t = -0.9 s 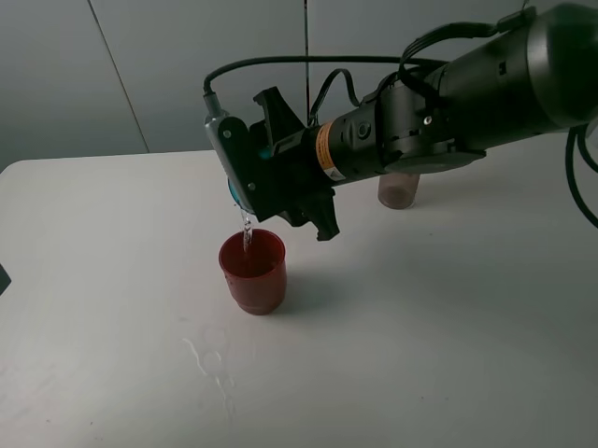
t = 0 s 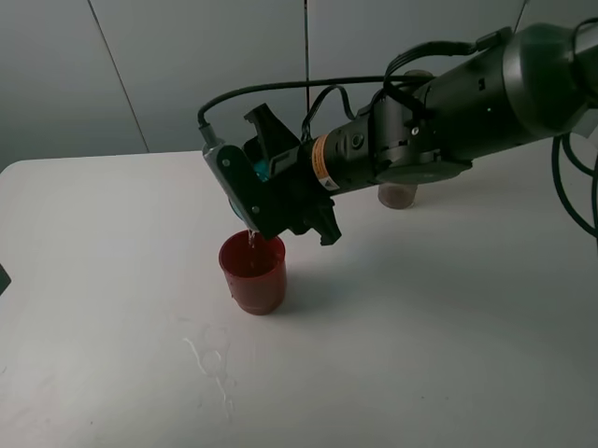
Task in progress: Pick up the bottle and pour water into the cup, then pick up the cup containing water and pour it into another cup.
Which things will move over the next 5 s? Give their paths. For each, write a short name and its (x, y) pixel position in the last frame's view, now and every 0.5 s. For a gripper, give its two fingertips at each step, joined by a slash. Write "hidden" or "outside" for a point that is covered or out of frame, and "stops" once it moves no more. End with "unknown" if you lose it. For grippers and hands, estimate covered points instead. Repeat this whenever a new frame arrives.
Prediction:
teal translucent cup: (253, 190) (252, 188) (250, 186) (250, 188) (250, 189) (247, 176) (250, 116) (288, 123) (293, 177) (298, 196) (301, 202)
black robot gripper: (254, 211)/(244, 159) (256, 206)/(238, 156) (259, 198)/(230, 156) (262, 194)/(222, 162) (263, 191)/(218, 162) (257, 186)/(222, 150) (239, 147)/(254, 100) (255, 139)/(290, 115) (266, 190)/(295, 161) (273, 208)/(299, 178) (271, 208)/(301, 173)

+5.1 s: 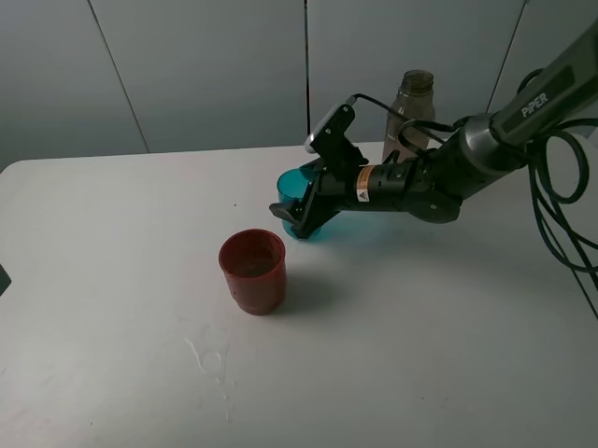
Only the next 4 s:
black robot gripper: (270, 207)/(301, 171) (254, 153)/(265, 149) (363, 175)/(366, 167) (450, 179)/(452, 170) outside outside outside outside outside

